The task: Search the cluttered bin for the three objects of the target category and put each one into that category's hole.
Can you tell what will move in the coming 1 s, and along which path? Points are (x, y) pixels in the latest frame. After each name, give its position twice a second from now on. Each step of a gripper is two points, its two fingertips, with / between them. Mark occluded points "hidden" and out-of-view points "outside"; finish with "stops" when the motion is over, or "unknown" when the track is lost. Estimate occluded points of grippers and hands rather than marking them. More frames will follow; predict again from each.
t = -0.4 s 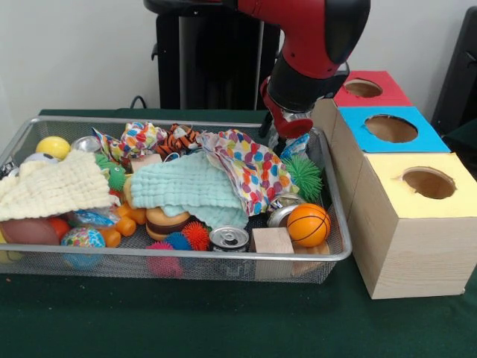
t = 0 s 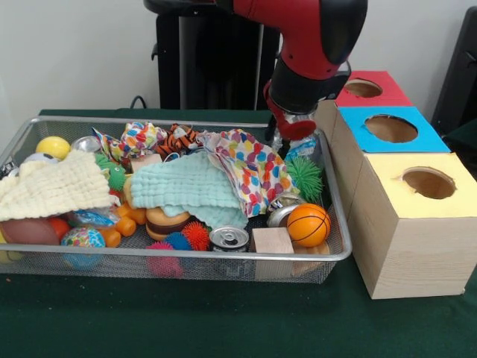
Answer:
gripper: (276, 158)/(267, 140) (279, 150)/(274, 133) (298, 145)/(292, 127)

